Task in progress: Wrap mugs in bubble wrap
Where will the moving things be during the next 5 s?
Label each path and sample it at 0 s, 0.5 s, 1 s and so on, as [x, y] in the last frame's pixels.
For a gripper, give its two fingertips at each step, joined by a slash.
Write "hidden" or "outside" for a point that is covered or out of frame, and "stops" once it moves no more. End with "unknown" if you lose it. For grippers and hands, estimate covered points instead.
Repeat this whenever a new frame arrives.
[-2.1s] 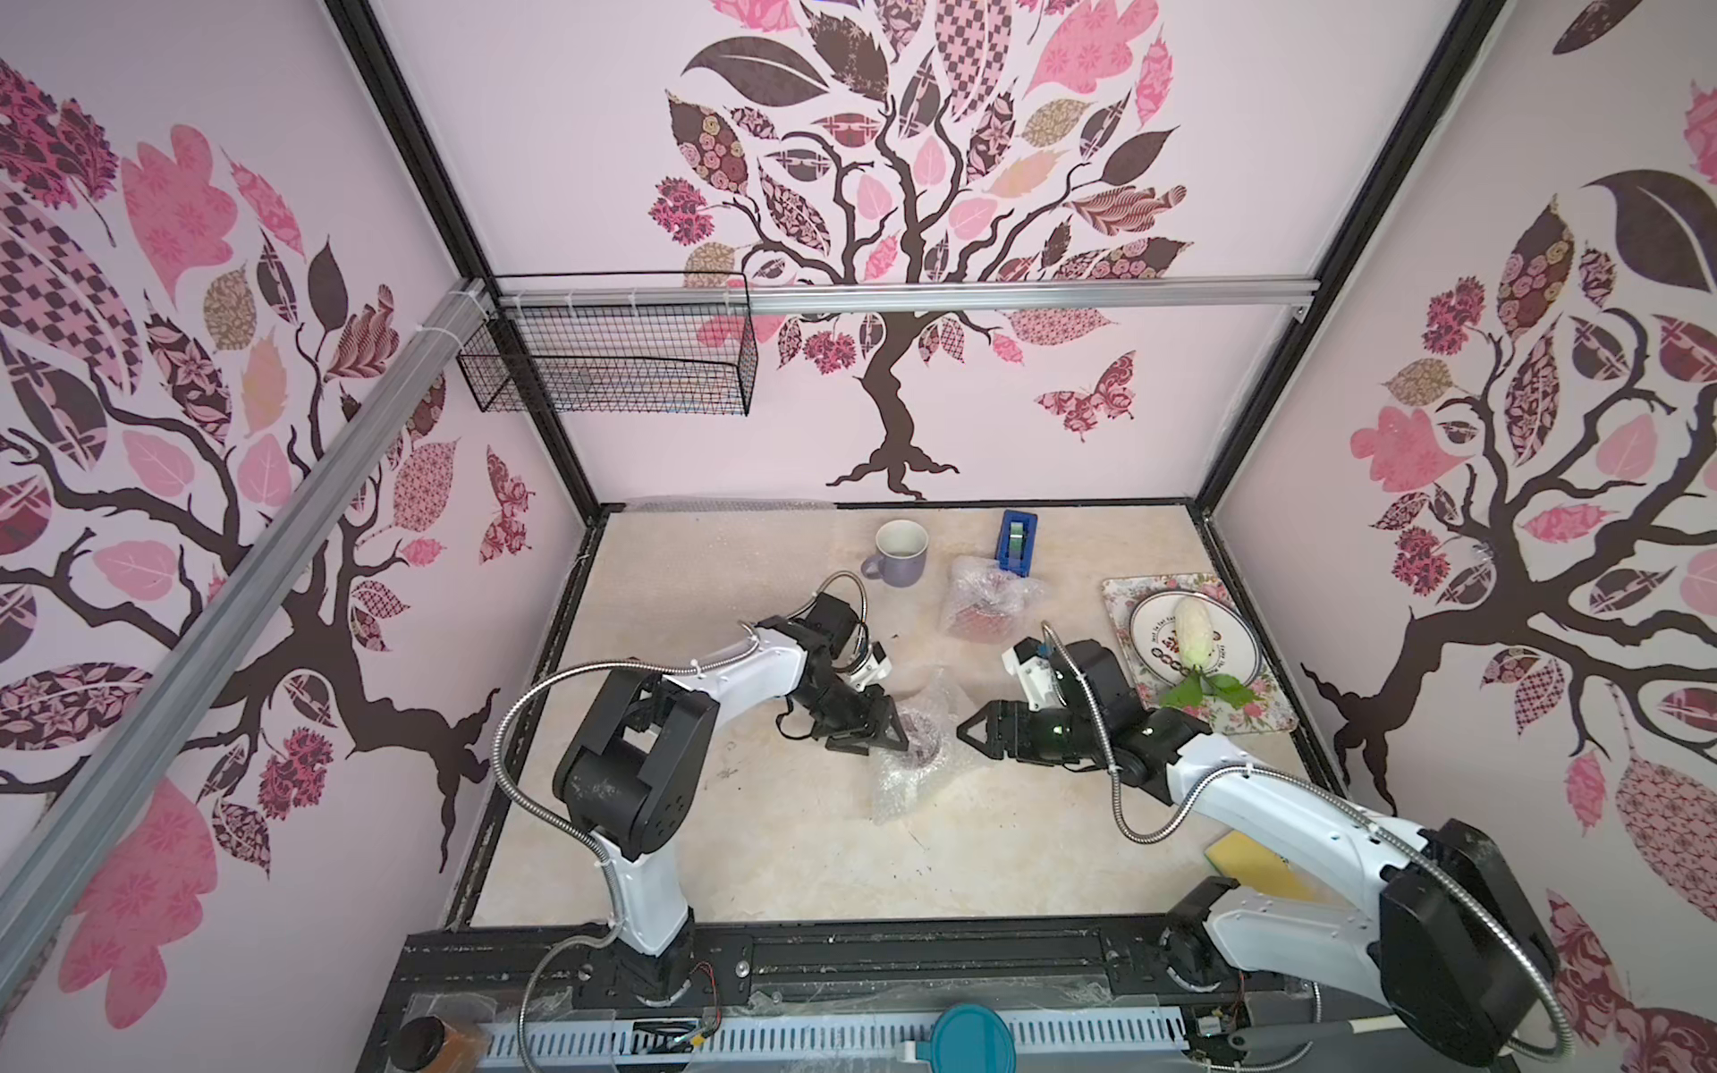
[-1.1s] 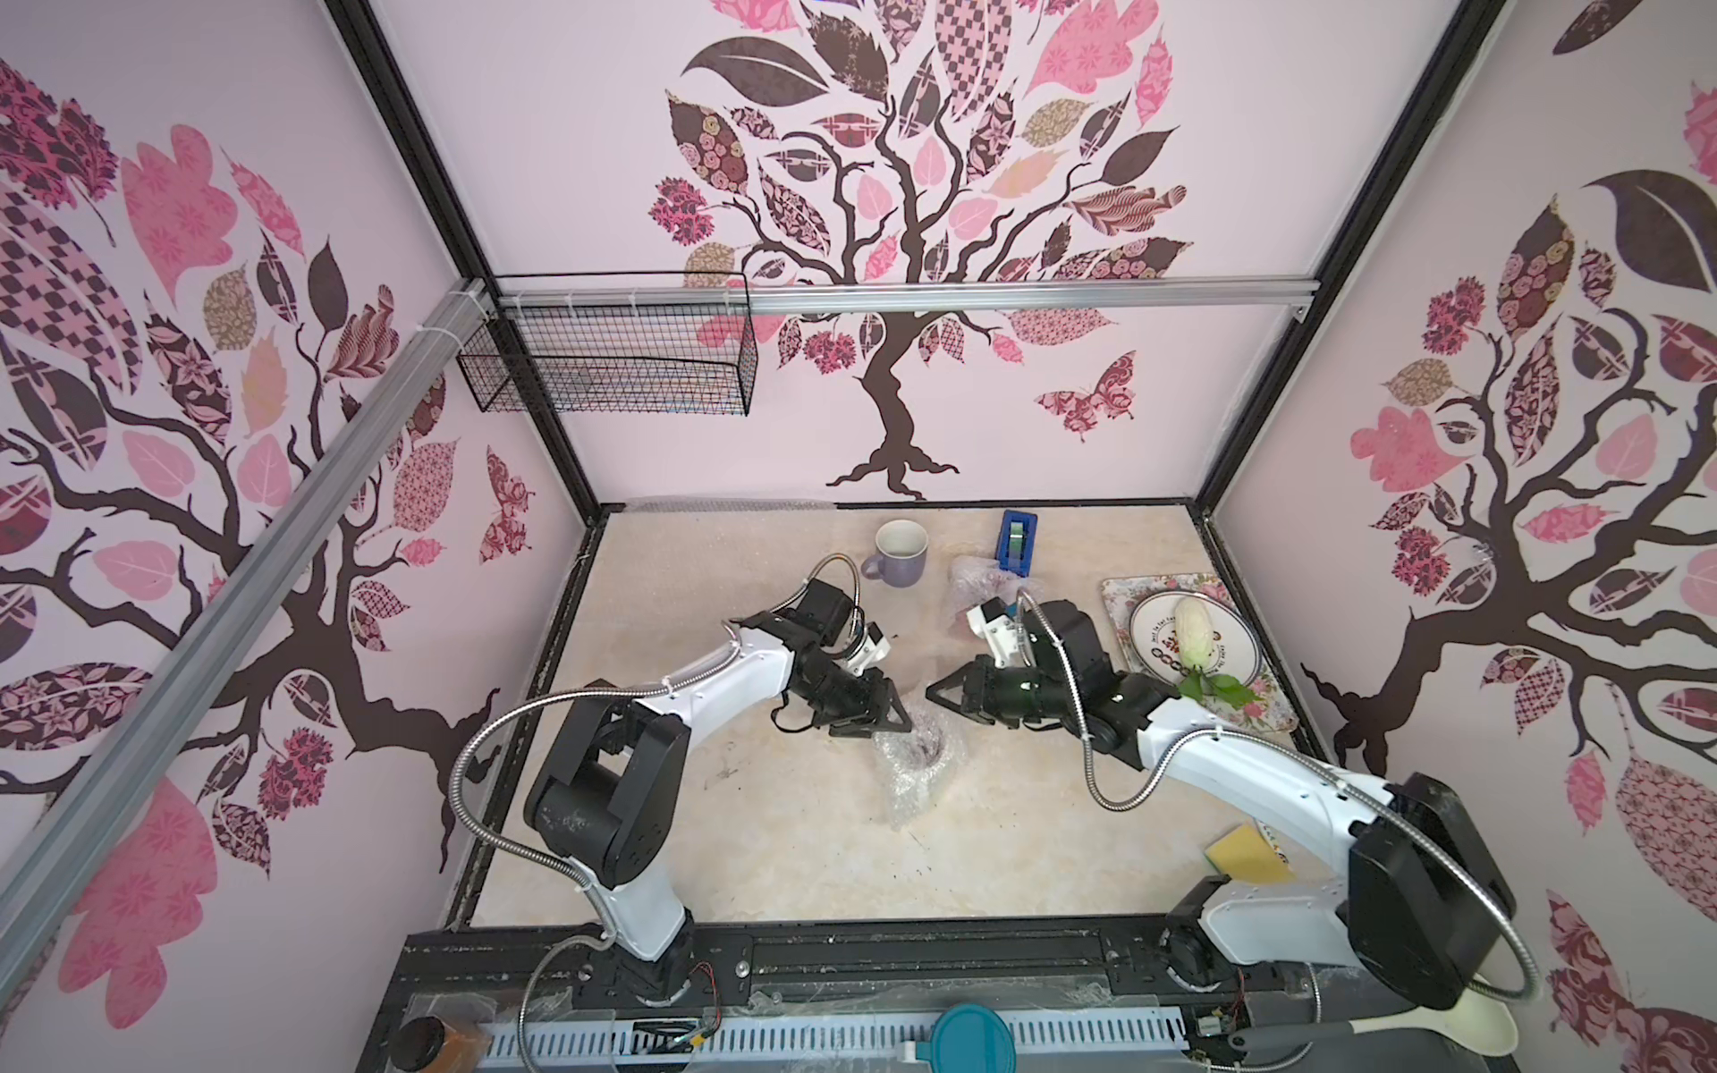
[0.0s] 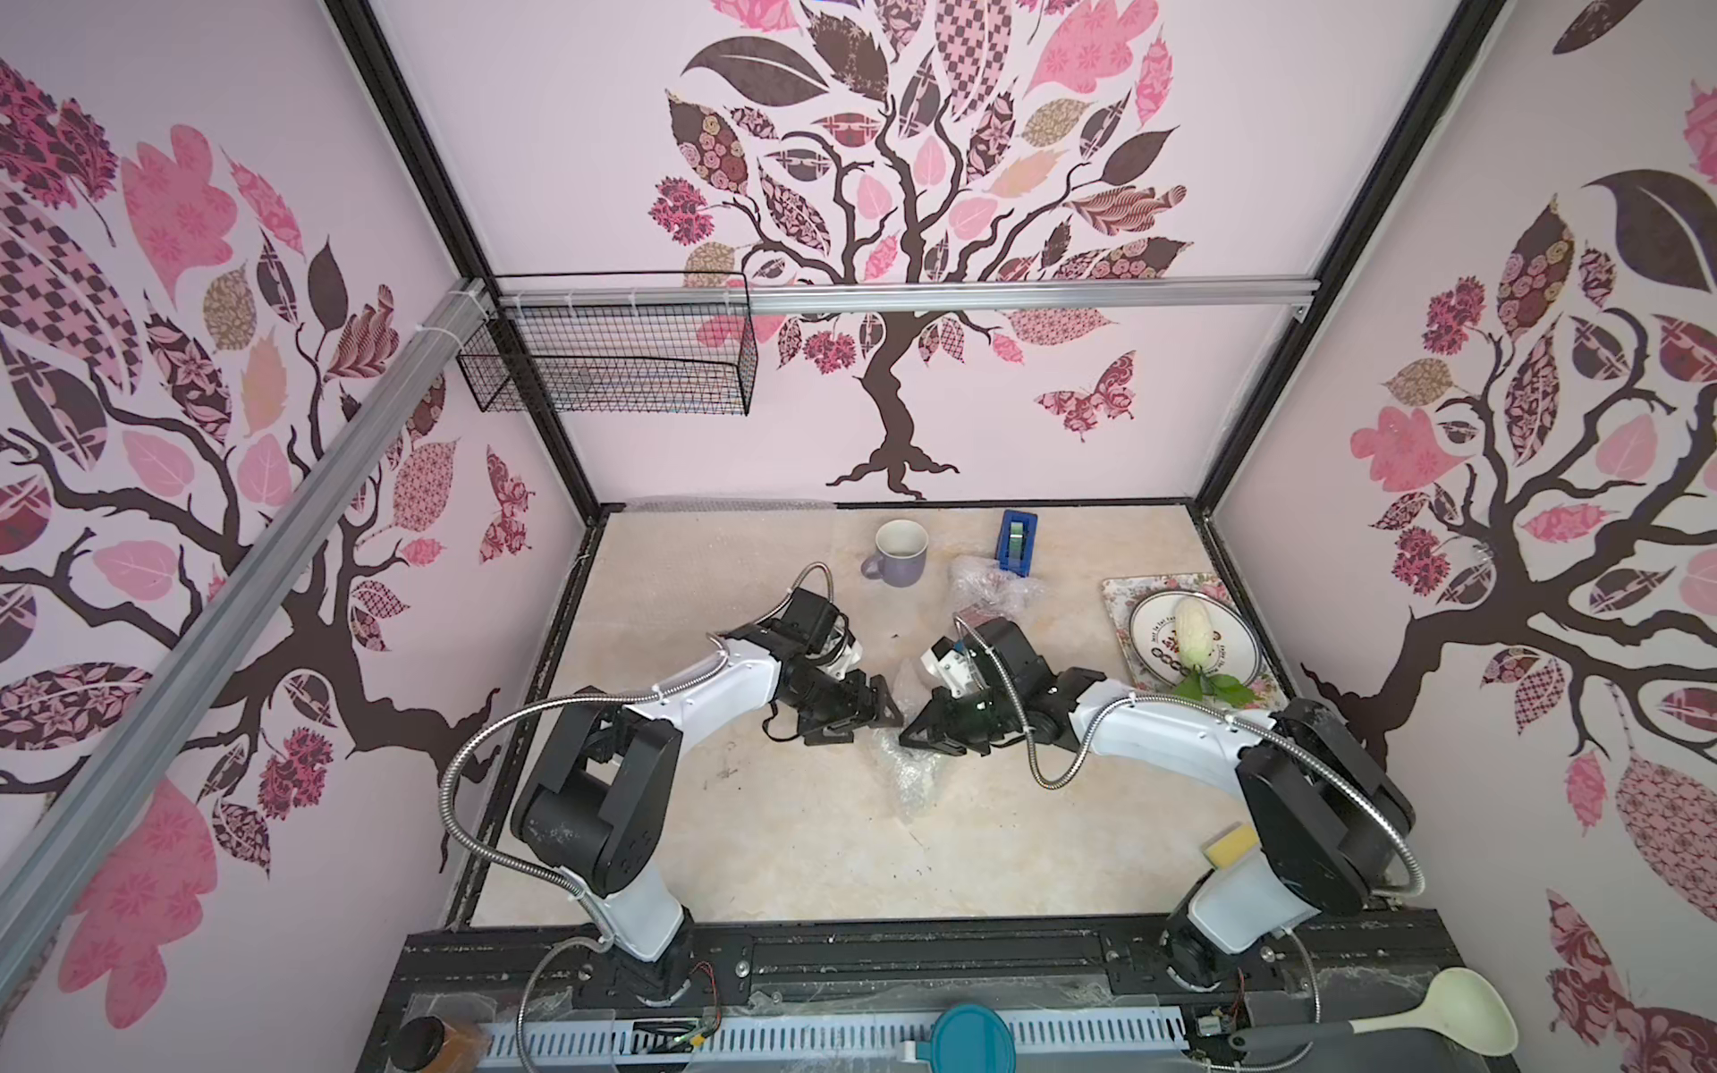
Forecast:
right gripper: [896, 735]/[901, 743] [897, 731]/[902, 740] [898, 716]/[906, 727] [935, 678]/[941, 687] [929, 726]/[937, 736] stops

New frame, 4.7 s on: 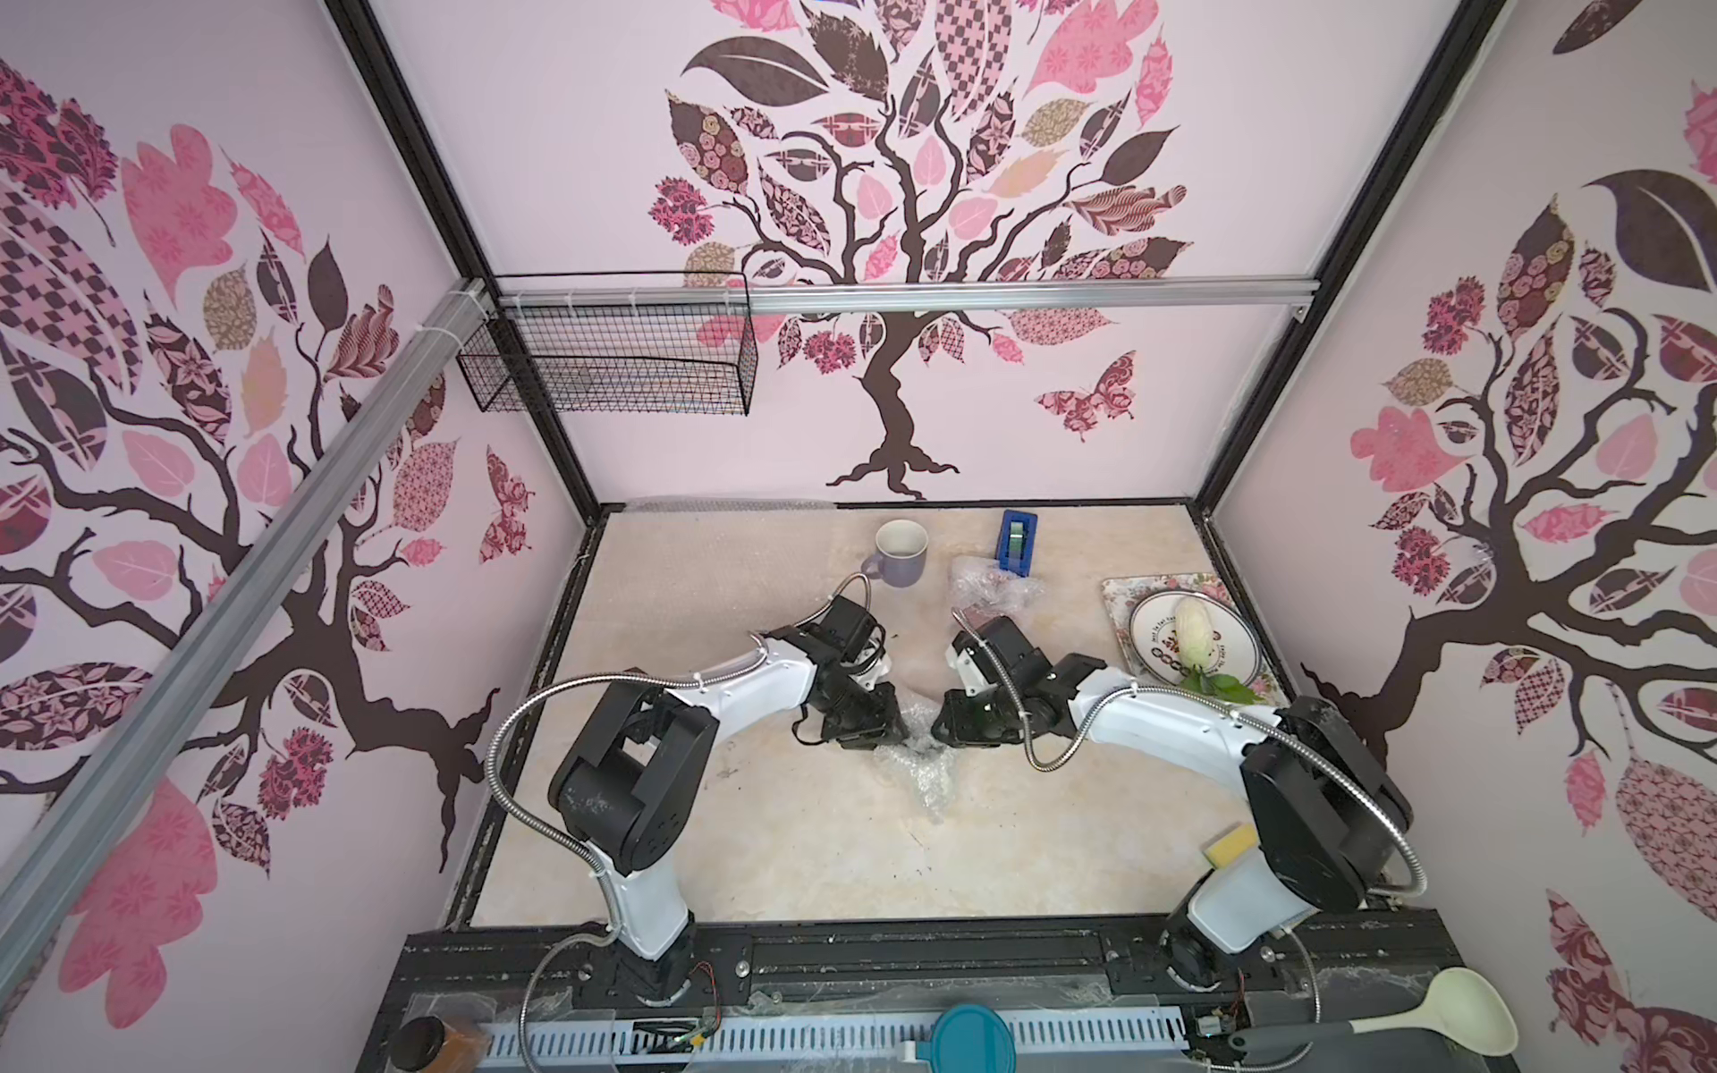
left gripper: [888, 746]/[907, 735] [874, 712]/[891, 700] [876, 709]/[894, 695] [900, 750]/[920, 736] [897, 755]/[917, 746] [892, 748]/[915, 742] [887, 743]/[911, 738] [880, 743]/[904, 738] [907, 730]/[928, 716] [906, 738]/[928, 727] [880, 738]/[901, 730]

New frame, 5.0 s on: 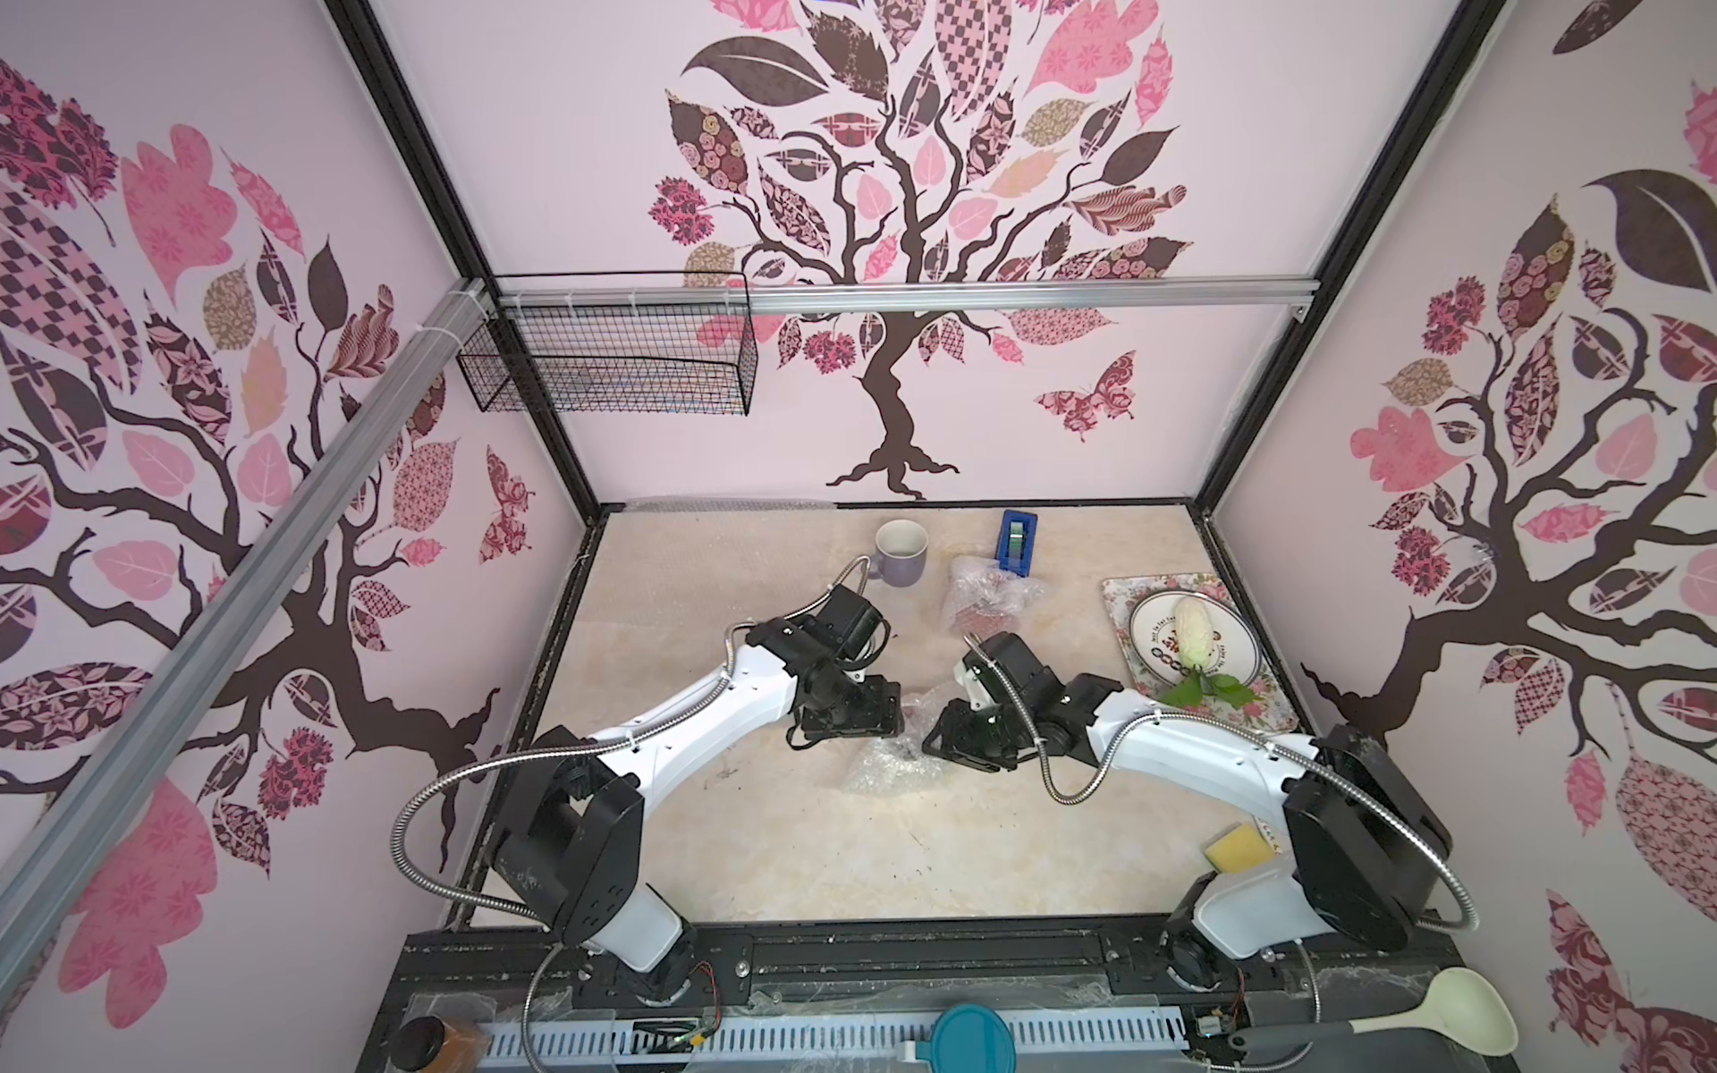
bubble-wrapped dark mug: [893, 746] [893, 745] [893, 743] [878, 736] [822, 709] [793, 714] [784, 711] stops
bubble-wrapped pink mug: [987, 601] [987, 601] [987, 601] [987, 601] [987, 601] [987, 601] [986, 602] [962, 609] [924, 618] stops
left gripper: [880, 738]/[901, 730] [876, 745]/[899, 738] [873, 752]/[897, 747] [861, 750]/[886, 742] [800, 736]/[827, 717] [769, 738]/[795, 719] [758, 736]/[785, 717] [744, 731]/[770, 712] stops
right gripper: [920, 743]/[926, 754] [918, 747]/[923, 756] [915, 750]/[921, 759] [928, 710]/[936, 718] [1006, 565]/[1019, 578] [987, 549]/[1008, 569] [1007, 538]/[1021, 555] [988, 575]/[1001, 590] [964, 557]/[978, 567] [999, 523]/[1011, 536] [1007, 528]/[1018, 542]

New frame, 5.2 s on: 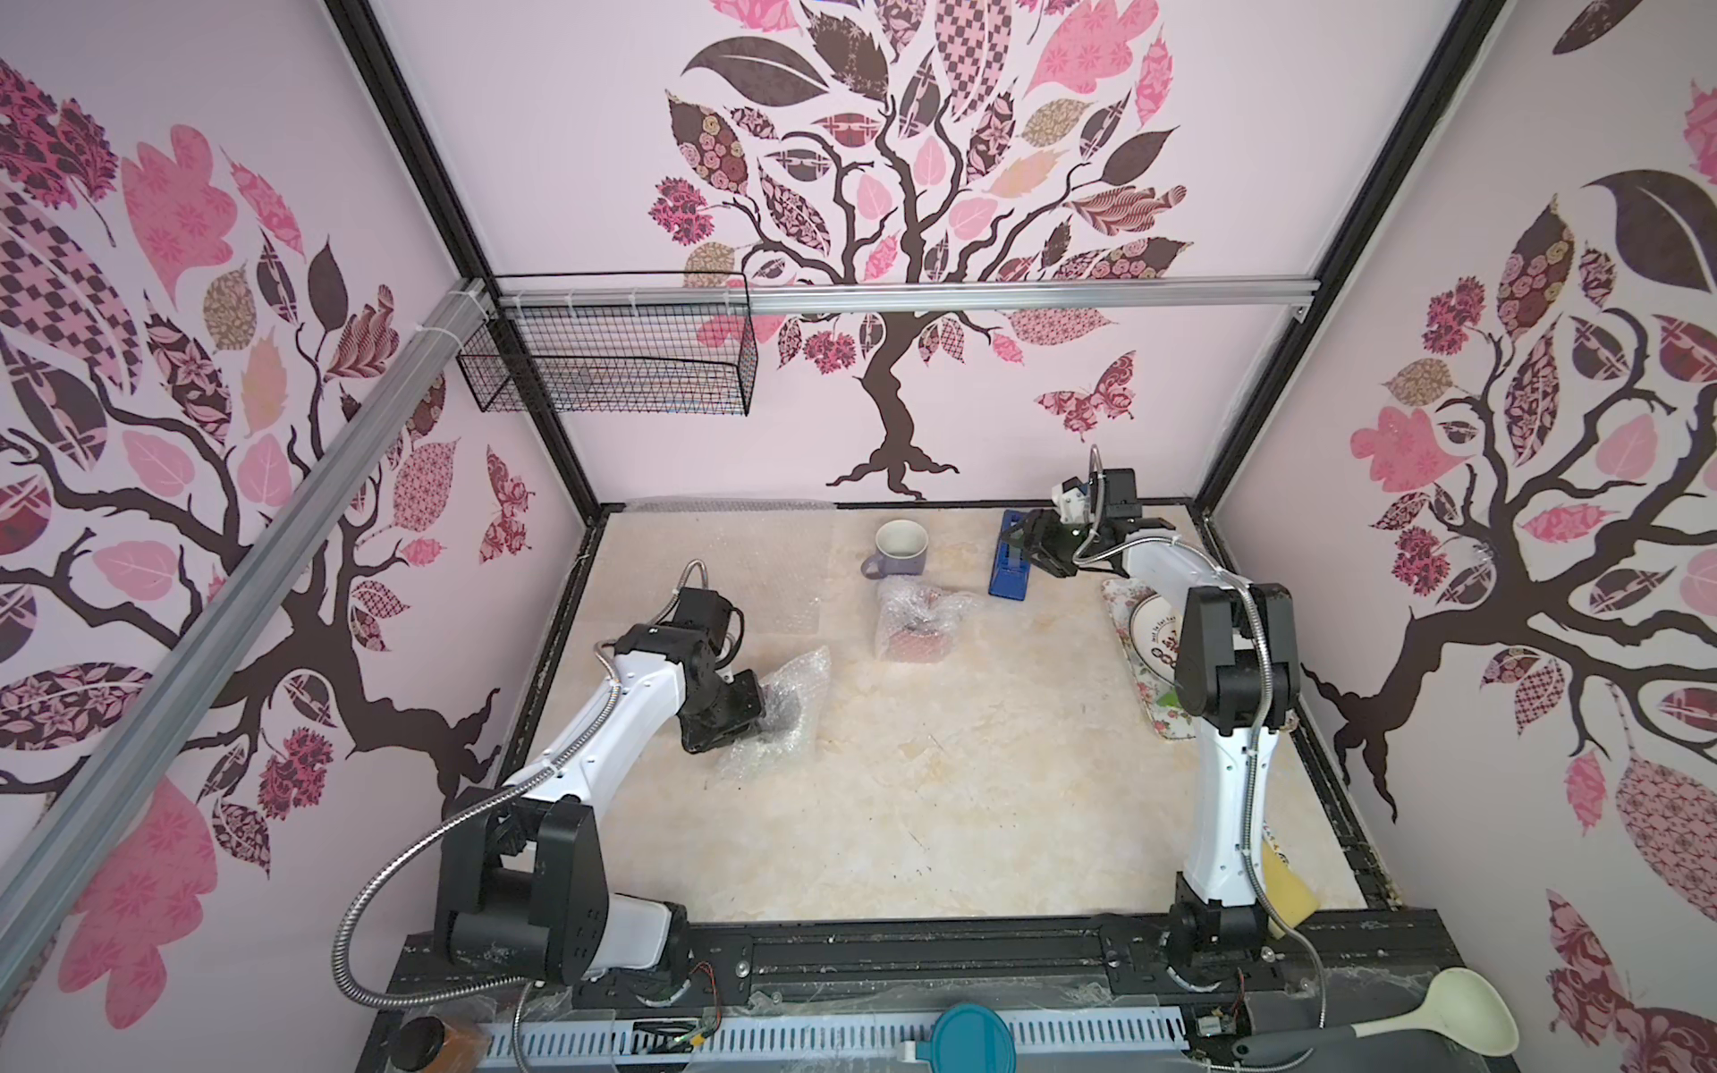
right gripper: [1006, 536]/[1017, 550] [1000, 535]/[1012, 550] [995, 535]/[1009, 551] [1002, 547]/[1014, 561] [1012, 541]/[1019, 553] [1021, 510]/[1026, 518] [999, 541]/[1006, 549] [995, 572]/[1003, 580] [990, 588]/[998, 596] [985, 597]/[994, 605] [987, 609]/[995, 617]

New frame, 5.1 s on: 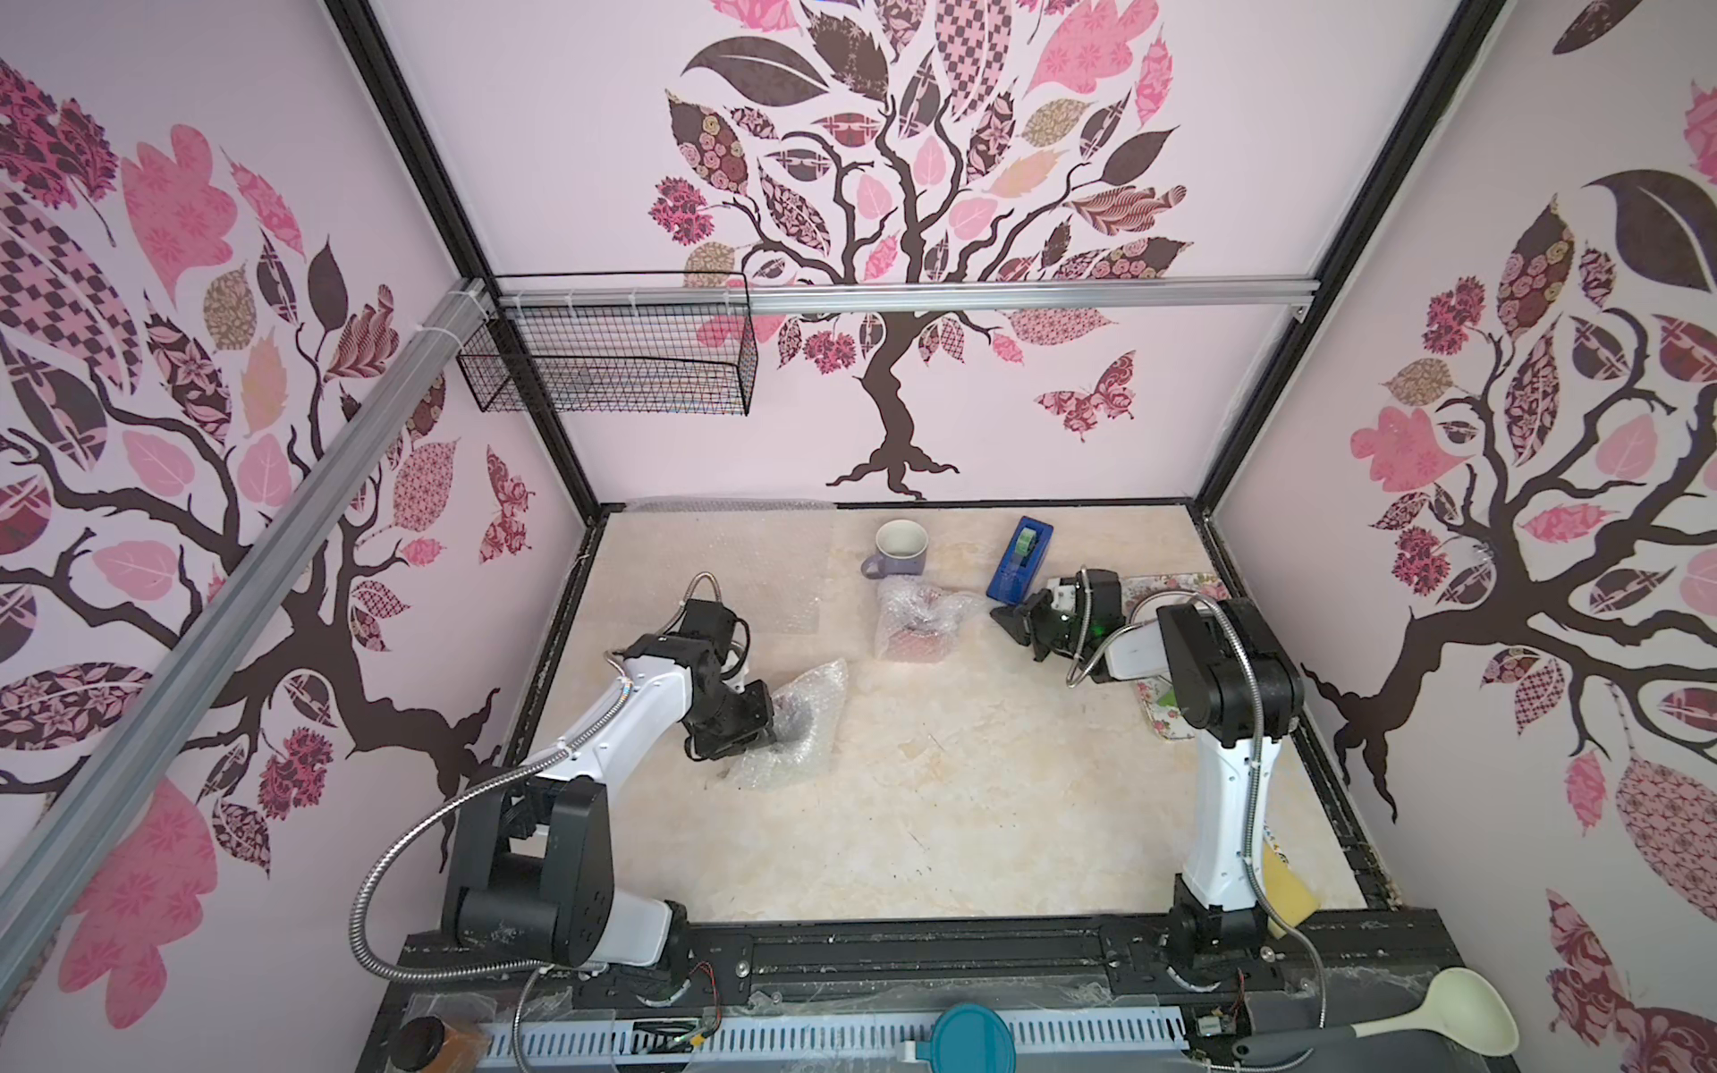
bubble-wrapped dark mug: [789, 722] [789, 726] [789, 730] [793, 733] [800, 734] [811, 732] [822, 730] stops
blue tape dispenser: [1020, 561] [1018, 562] [1017, 563] [1009, 577] [1003, 592] [997, 610] [991, 627] stops
left gripper: [748, 740]/[773, 722] [750, 746]/[774, 727] [751, 751]/[775, 732] [753, 755]/[777, 736] [760, 756]/[784, 738] [771, 755]/[795, 738] [781, 754]/[805, 738] [788, 749]/[812, 733] [791, 744]/[815, 730] [796, 747]/[820, 734] [808, 748]/[830, 733]
right gripper: [987, 612]/[995, 620] [983, 613]/[991, 622] [979, 614]/[987, 625] [977, 632]/[985, 642] [978, 649]/[985, 660] [980, 668]/[986, 678] [982, 686]/[987, 696] [952, 713]/[957, 722] [1000, 706]/[1006, 714] [898, 677]/[904, 683] [843, 711]/[847, 719]

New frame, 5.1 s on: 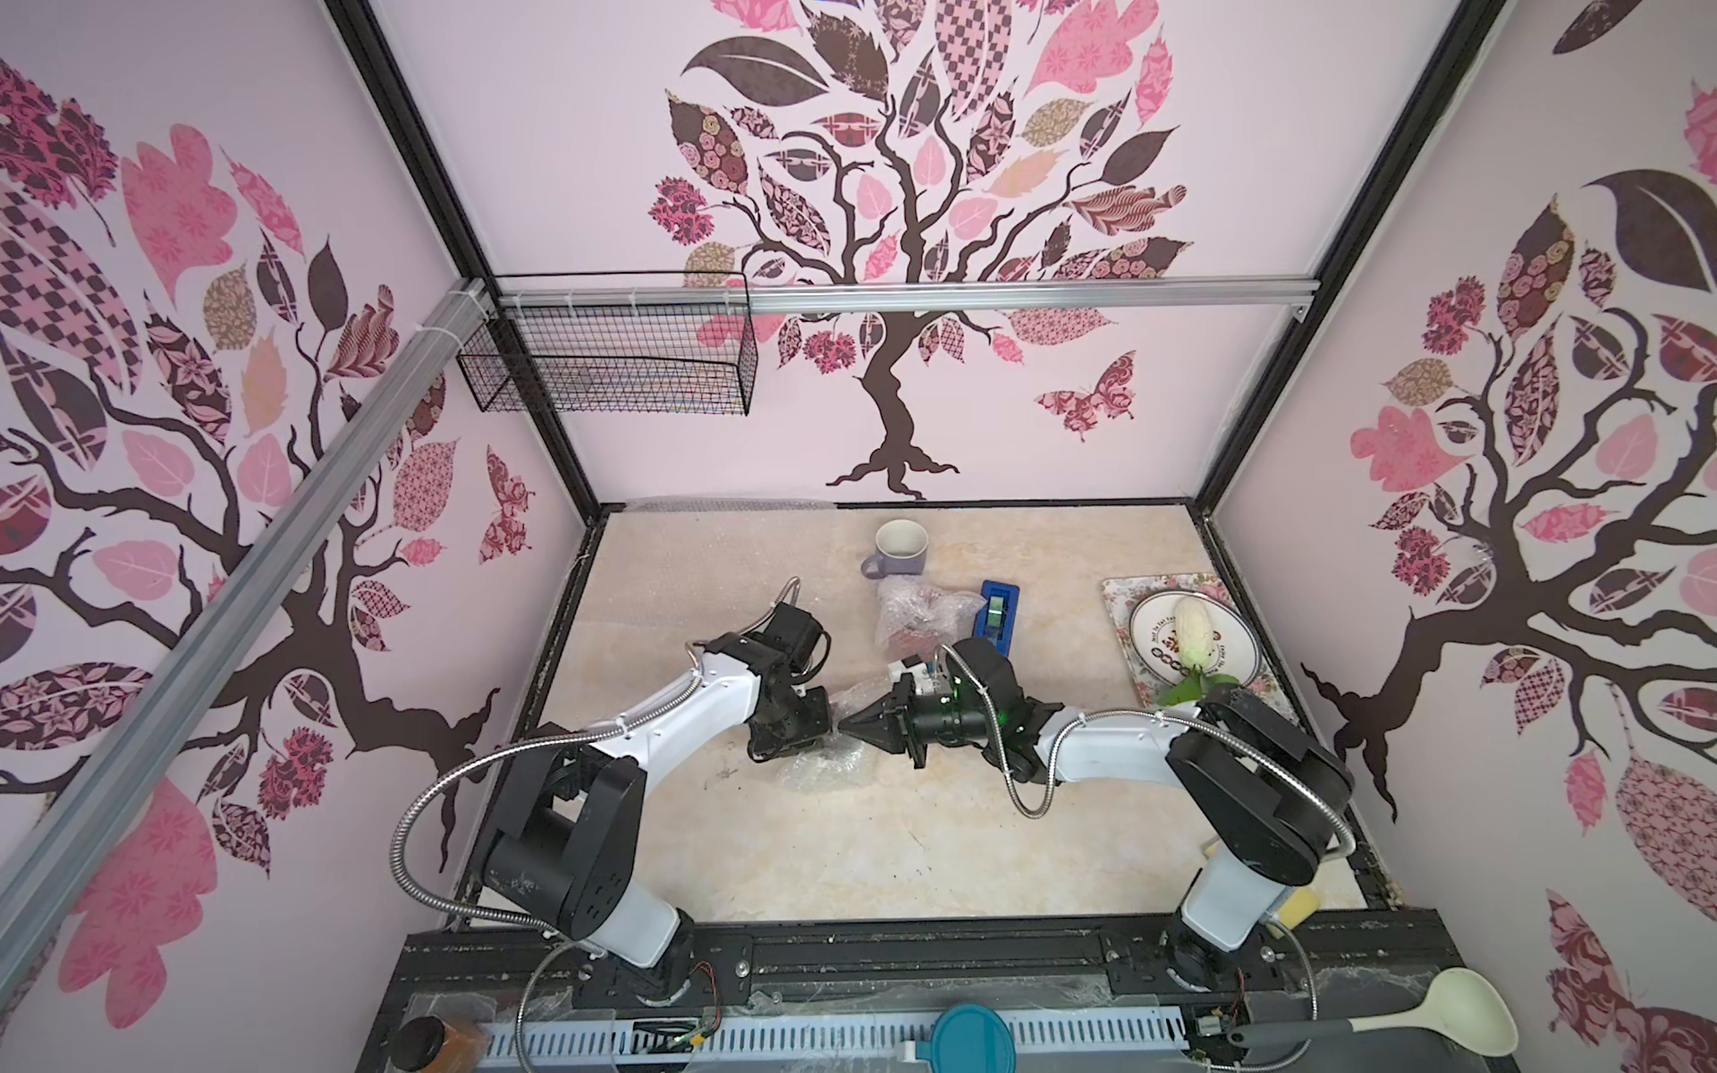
left gripper: [810, 748]/[832, 732] [811, 746]/[833, 730] [812, 745]/[834, 728] [813, 744]/[834, 729] [813, 748]/[834, 735] [814, 749]/[835, 735] [818, 754]/[840, 738] [818, 752]/[840, 734] [816, 747]/[838, 728] [810, 743]/[831, 722] [801, 707]/[820, 690]

